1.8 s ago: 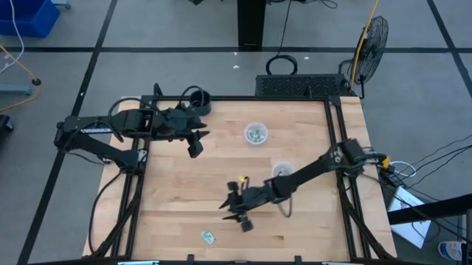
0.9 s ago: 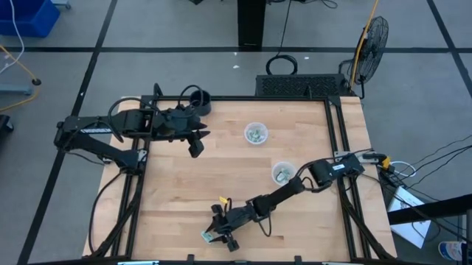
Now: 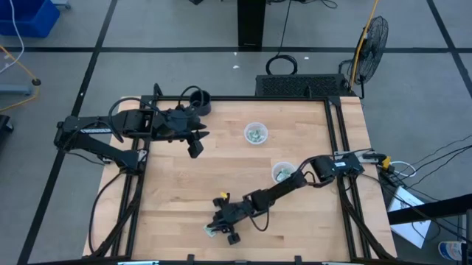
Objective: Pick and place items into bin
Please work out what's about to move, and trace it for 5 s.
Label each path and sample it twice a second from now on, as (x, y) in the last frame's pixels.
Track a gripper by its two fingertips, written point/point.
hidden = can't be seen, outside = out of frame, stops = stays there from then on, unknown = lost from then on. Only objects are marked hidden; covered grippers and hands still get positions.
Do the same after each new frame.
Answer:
small green and white packet: (210, 230) (211, 219) (262, 187) (283, 175) (287, 174) stops
robot's left gripper: (206, 126)/(209, 132) (205, 127)/(208, 133) (205, 127)/(208, 133) (206, 127)/(209, 132) (191, 134)/(193, 140) (156, 126)/(159, 131) (173, 142)/(174, 148) (171, 146)/(170, 153) (183, 161)/(182, 167) stops
robot's right gripper: (215, 228)/(214, 224) (222, 210)/(222, 210) (280, 171)/(280, 171) (287, 171)/(288, 169) (285, 168)/(285, 163) (296, 162)/(296, 157) (298, 170)/(297, 165) stops

